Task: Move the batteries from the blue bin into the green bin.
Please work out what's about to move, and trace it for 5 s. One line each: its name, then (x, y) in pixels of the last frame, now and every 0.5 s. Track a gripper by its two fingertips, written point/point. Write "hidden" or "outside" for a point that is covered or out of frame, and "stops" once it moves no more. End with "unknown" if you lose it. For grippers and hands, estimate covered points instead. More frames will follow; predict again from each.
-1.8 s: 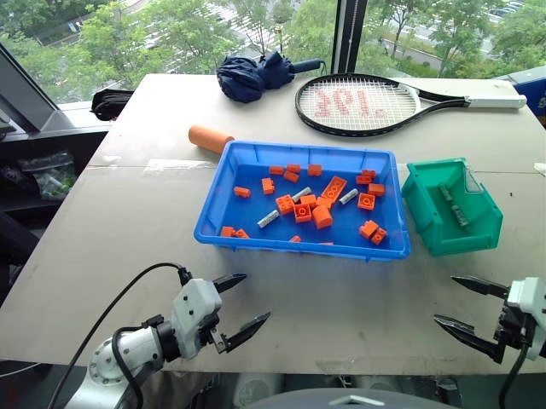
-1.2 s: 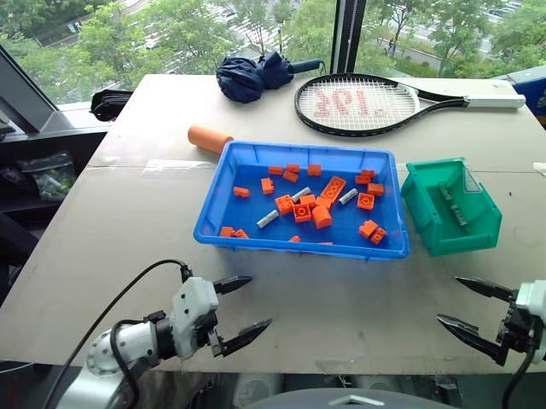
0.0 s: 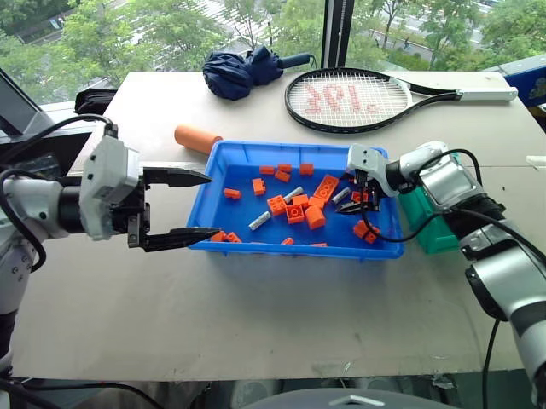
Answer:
silver battery: (341, 195) (338, 197) (380, 172) (446, 207) (446, 224) hidden hidden hidden hidden (450, 227) (447, 225)
silver battery: (293, 194) (293, 194) (296, 193) (293, 193) (296, 193) (300, 193) (297, 193) (306, 183) (315, 174) (351, 171) (351, 209)
left gripper: (212, 180)/(220, 229) (215, 176)/(224, 227) (249, 152)/(256, 206) (283, 145)/(287, 199) (246, 152)/(259, 188) (273, 156)/(284, 186) (288, 172)/(297, 199) (301, 168)/(308, 188) (314, 164)/(320, 177) (350, 166)/(355, 174) (363, 188)/(365, 205)
right gripper: (340, 178)/(335, 210) (340, 192)/(337, 200) (381, 168)/(379, 179) (464, 177)/(451, 197) (425, 160)/(404, 197) (398, 168)/(373, 204) (397, 181)/(369, 217) (406, 182)/(376, 217) (414, 183)/(384, 217) (432, 189)/(400, 222) (446, 190)/(410, 223)

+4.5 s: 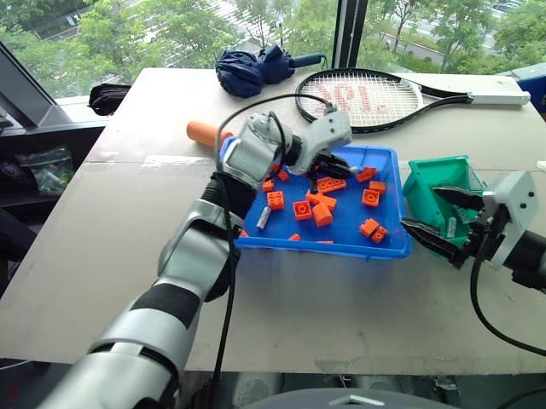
silver battery: (351, 171) (351, 209) (349, 209) (346, 210) (351, 212) hidden hidden hidden hidden hidden hidden
silver battery: (264, 218) hidden hidden (253, 219) (257, 218) (258, 218) (258, 218) (258, 218) (257, 213) (255, 207) (286, 195)
left gripper: (350, 166)/(355, 174) (363, 188)/(365, 205) (301, 186)/(304, 216) (242, 193)/(248, 230) (239, 185)/(247, 224) (237, 189)/(248, 225) (236, 195)/(249, 227) (235, 202)/(251, 229) (245, 201)/(257, 219) (252, 204)/(258, 211) (287, 177)/(291, 194)
right gripper: (432, 189)/(400, 222) (446, 190)/(410, 223) (396, 190)/(373, 224) (352, 190)/(341, 224) (347, 204)/(342, 218) (364, 195)/(356, 214) (387, 180)/(373, 210) (409, 166)/(390, 207) (409, 175)/(388, 216) (413, 185)/(390, 226) (423, 181)/(396, 220)

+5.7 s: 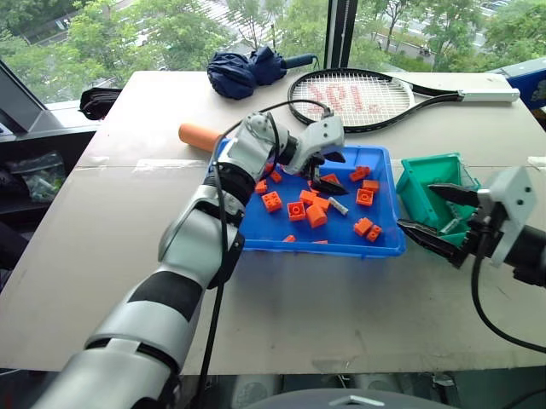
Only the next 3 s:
silver battery: (338, 205) (338, 205) (338, 207) (369, 200) (440, 179) (440, 201) (435, 208)
left gripper: (346, 160)/(349, 193) (283, 176)/(287, 214) (247, 185)/(251, 227) (269, 172)/(274, 217) (314, 142)/(319, 192) (301, 156)/(308, 202) (267, 215)/(282, 252)
right gripper: (427, 186)/(397, 222) (371, 193)/(353, 222) (336, 200)/(329, 218) (368, 196)/(364, 205) (440, 175)/(433, 184) (466, 163)/(435, 185) (475, 211)/(447, 240)

